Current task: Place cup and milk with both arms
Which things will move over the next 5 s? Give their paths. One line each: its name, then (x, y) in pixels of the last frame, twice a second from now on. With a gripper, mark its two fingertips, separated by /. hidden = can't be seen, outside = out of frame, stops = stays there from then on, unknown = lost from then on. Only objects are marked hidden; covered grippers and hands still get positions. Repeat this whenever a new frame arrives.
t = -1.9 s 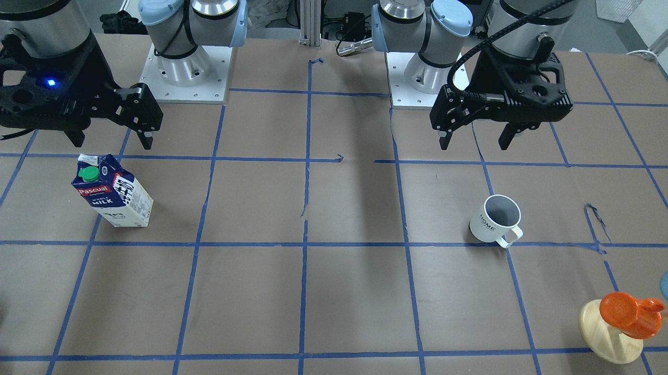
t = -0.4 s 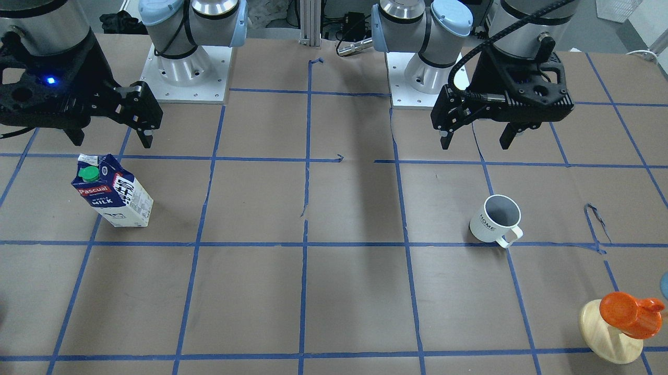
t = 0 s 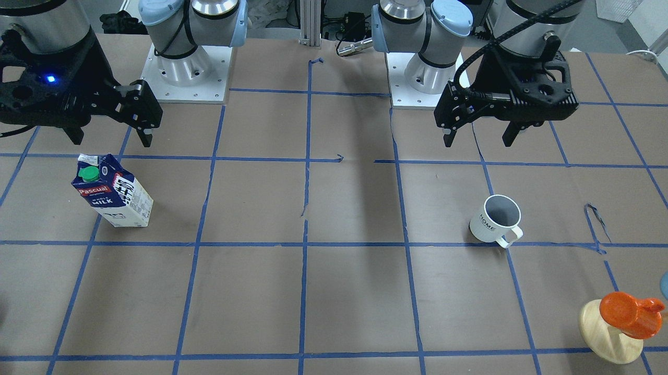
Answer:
white mug: (497, 220) (497, 220) (497, 220) (497, 220) (497, 220) (486, 220) (454, 220) (422, 221) (386, 237) (348, 259) (321, 278)
robot's left gripper: (502, 144)/(449, 144) (501, 145)/(449, 146) (528, 160)/(481, 161) (510, 201)/(473, 202) (492, 215)/(460, 216) (481, 221)/(468, 222) (476, 225)/(474, 225) (419, 224)/(417, 224) (349, 228)/(347, 228) (307, 268)/(305, 268) (292, 288)/(290, 288)

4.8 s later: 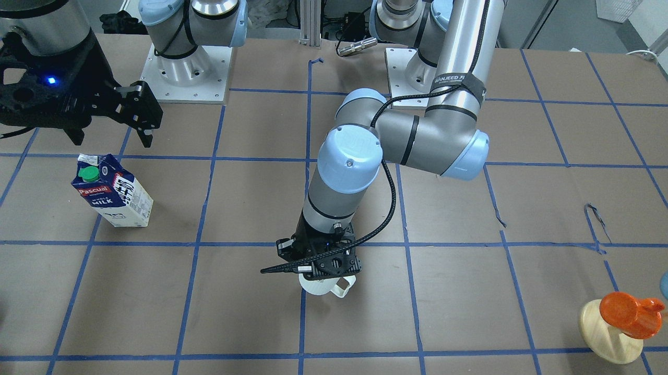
white mug: (325, 273) (316, 287) (311, 292) stops
blue and white milk carton: (113, 193) (113, 193) (113, 193) (113, 193) (113, 193) (112, 193) (111, 194) (110, 195) (132, 230) (163, 278) (218, 274)
robot's left gripper: (292, 283)/(290, 283) (296, 292)/(292, 292) (316, 290)/(290, 292) (416, 259)/(367, 260) (498, 172)/(443, 168) (505, 137)/(450, 134) (505, 143)/(451, 140) stops
robot's right gripper: (145, 145)/(82, 143) (144, 149)/(81, 146) (137, 178)/(78, 176) (108, 189)/(53, 189) (108, 176)/(59, 176) (117, 173)/(71, 173) (115, 173)/(81, 174) (103, 177)/(83, 177) (103, 206)/(81, 207) (159, 248)/(136, 249) (236, 251)/(216, 249)

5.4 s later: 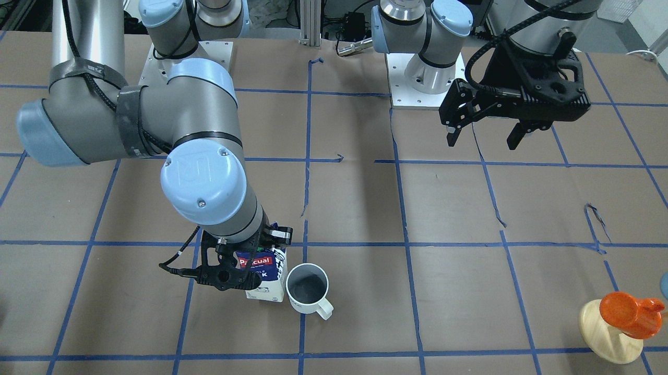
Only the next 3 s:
robot's right gripper: (267, 244)/(248, 242) (272, 245)/(251, 242) (270, 248)/(247, 246) (279, 249)/(228, 244) (260, 181)/(203, 179) (245, 127)/(192, 126) (218, 123)/(164, 121)

